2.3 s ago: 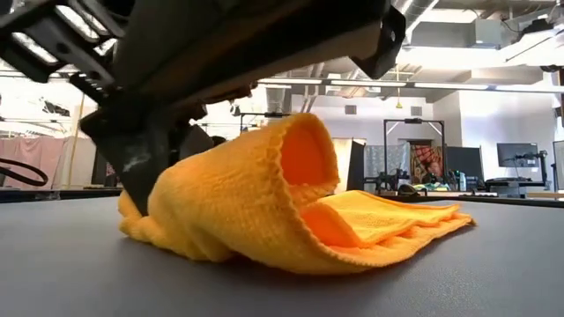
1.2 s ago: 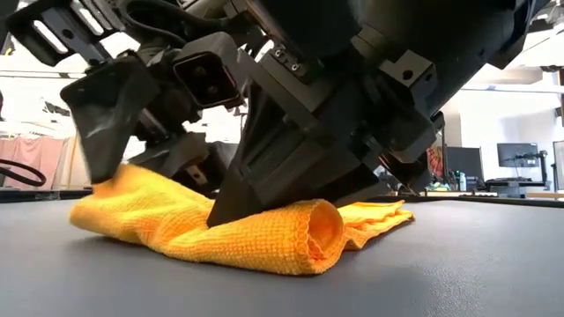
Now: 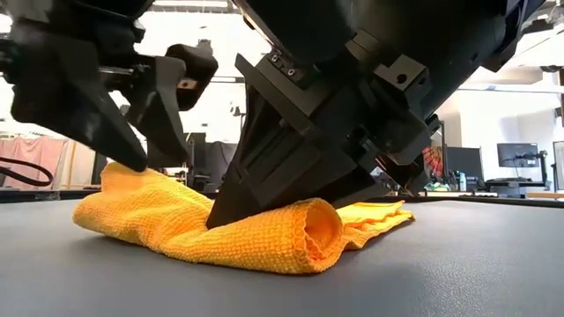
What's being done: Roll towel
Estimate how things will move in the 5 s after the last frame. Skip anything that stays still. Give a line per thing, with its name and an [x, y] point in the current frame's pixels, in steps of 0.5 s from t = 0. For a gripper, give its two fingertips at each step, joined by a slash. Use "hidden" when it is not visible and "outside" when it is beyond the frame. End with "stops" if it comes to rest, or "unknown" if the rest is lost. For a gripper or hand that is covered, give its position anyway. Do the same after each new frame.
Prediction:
orange towel: [240, 224] [235, 227] [227, 226] [206, 218] [186, 223] [178, 221] [178, 219] [178, 219] [194, 223] [195, 211] [190, 205]
left gripper: [141, 167]/[183, 161] [136, 194]/[168, 184] [129, 213]/[154, 201] [114, 206]/[141, 198] [82, 204]/[114, 195] [79, 147]/[123, 156] [39, 117]/[92, 121] [0, 172]/[77, 150] [32, 235]/[106, 188] [58, 206]/[97, 181] [73, 195]/[93, 185]
right gripper: [210, 226]/[226, 226] [223, 221]/[239, 222] [216, 196]/[232, 200] [142, 134]/[158, 147] [134, 224]/[150, 224] [140, 225]/[156, 225] [140, 225]/[155, 225] [139, 225]/[155, 225] [137, 225]/[153, 225] [147, 148]/[167, 156] [142, 92]/[164, 107]

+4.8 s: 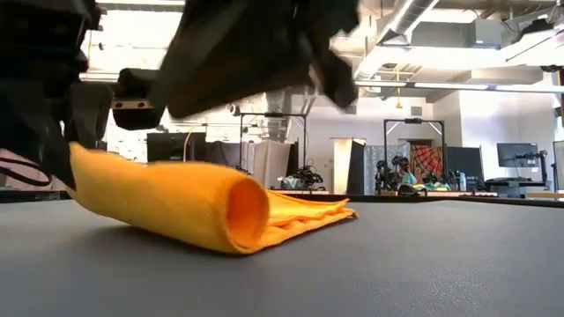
orange towel: [196, 204] [181, 206] [192, 199] [207, 203] [218, 206] [218, 203] [218, 203] [222, 205] stops
left gripper: [73, 188]/[92, 177] [73, 204]/[95, 197] [102, 199]/[122, 194] [115, 198]/[132, 193] [145, 184]/[178, 179] [126, 186]/[167, 177] [75, 114]/[107, 109] [122, 206]/[160, 179] [143, 201]/[182, 172] [140, 199]/[180, 179] [133, 209]/[172, 196]
right gripper: [152, 102]/[175, 114] [126, 77]/[147, 97] [106, 71]/[137, 99] [152, 173]/[180, 172] [216, 196]/[239, 199] [221, 196]/[241, 201] [225, 198]/[246, 203] [222, 198]/[242, 203] [220, 198]/[241, 203] [218, 197]/[240, 201] [208, 191]/[229, 192]

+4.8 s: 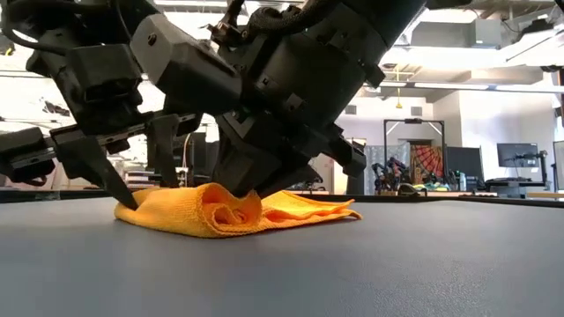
orange towel: [222, 210] [223, 207] [224, 203] [225, 209] [251, 222] [351, 234] [375, 236] [376, 236] [382, 238] [419, 240] [424, 207]
left gripper: [135, 209]/[174, 195] [129, 210]/[169, 196] [123, 211]/[164, 197] [114, 212]/[157, 197] [52, 204]/[87, 209] outside outside outside [194, 244]/[271, 196] [243, 249]/[282, 215] [219, 197]/[251, 180]
right gripper: [217, 195]/[239, 198] [196, 184]/[215, 184] [175, 172]/[190, 170] [195, 212]/[211, 211] [223, 229]/[244, 233] [348, 240]/[375, 249] [378, 242]/[406, 252] [377, 242]/[406, 252] [386, 244]/[419, 253] [500, 250]/[529, 269] outside

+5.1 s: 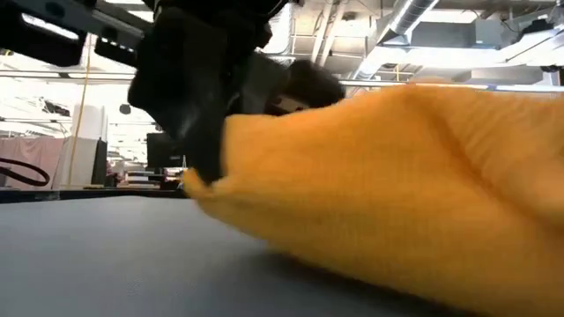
orange towel: [423, 199] [386, 205] [357, 220] [375, 242] [383, 236] [383, 236] [383, 236] [393, 229] [404, 207] [383, 227] [376, 224]
left gripper: [210, 183]/[242, 170] [173, 172]/[203, 166] [177, 210]/[206, 202] [211, 190]/[269, 183] [202, 134]/[238, 146] [242, 134]/[260, 141] [287, 146]/[296, 139] [280, 192]/[297, 185] [295, 183]/[314, 175] [316, 180]/[336, 171] [318, 183]/[338, 175]
right gripper: outside outside [275, 98]/[300, 121] [330, 211]/[352, 217] [357, 210]/[381, 216] [358, 210]/[382, 215] [359, 209]/[382, 214] [378, 185]/[401, 193] [371, 126]/[396, 139] [241, 89]/[271, 105] [230, 189]/[253, 199]

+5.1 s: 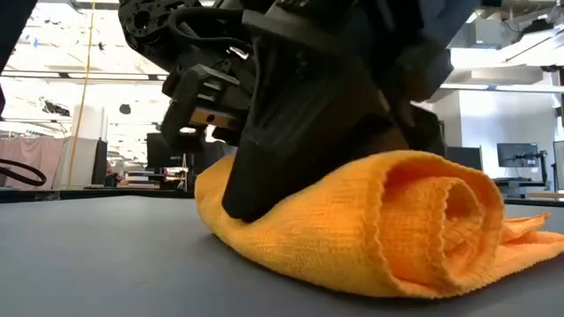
orange towel: [375, 224] [389, 223] [395, 221] [415, 215] [433, 212] [432, 215] [427, 217] [427, 218] [429, 217] [435, 202] [432, 216]
left gripper: [319, 184]/[338, 176] [305, 180]/[323, 172] [336, 144]/[344, 140] [304, 121]/[314, 115] [291, 94]/[299, 86] [275, 79]/[305, 68] [266, 98]/[316, 87] [325, 131]/[340, 126] [314, 192]/[332, 185] stops
right gripper: [227, 209]/[249, 218] [300, 194]/[316, 204] [375, 174]/[393, 180] [453, 172]/[473, 181] [500, 181]/[521, 188] [487, 184]/[508, 192] [459, 186]/[482, 194] [449, 184]/[472, 192] [437, 164]/[458, 173] [432, 111]/[449, 123] [432, 168]/[450, 177]

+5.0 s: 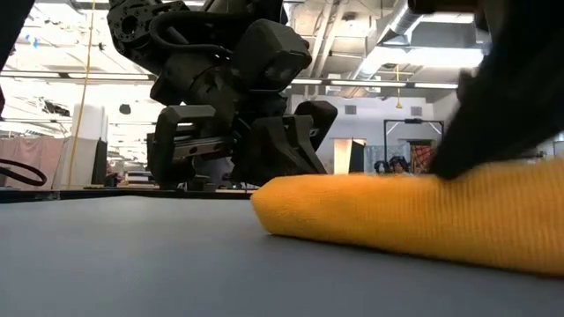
orange towel: [432, 216] [427, 225] [463, 221] [470, 220] [472, 223] [474, 225] [478, 225] [477, 223] [456, 221] [460, 224] [477, 203]
left gripper: [311, 189]/[330, 181] [284, 192]/[307, 185] [290, 146]/[305, 141] [309, 109]/[344, 93] [371, 162]/[418, 124] [351, 232]/[404, 182] [374, 222]/[402, 192] [383, 218]/[398, 197] [345, 201]/[366, 185] [323, 168]/[347, 157] [262, 43]/[300, 44]
right gripper: [432, 168]/[450, 177] [417, 231]/[434, 244] [545, 217]/[562, 232] outside outside outside outside outside outside outside outside

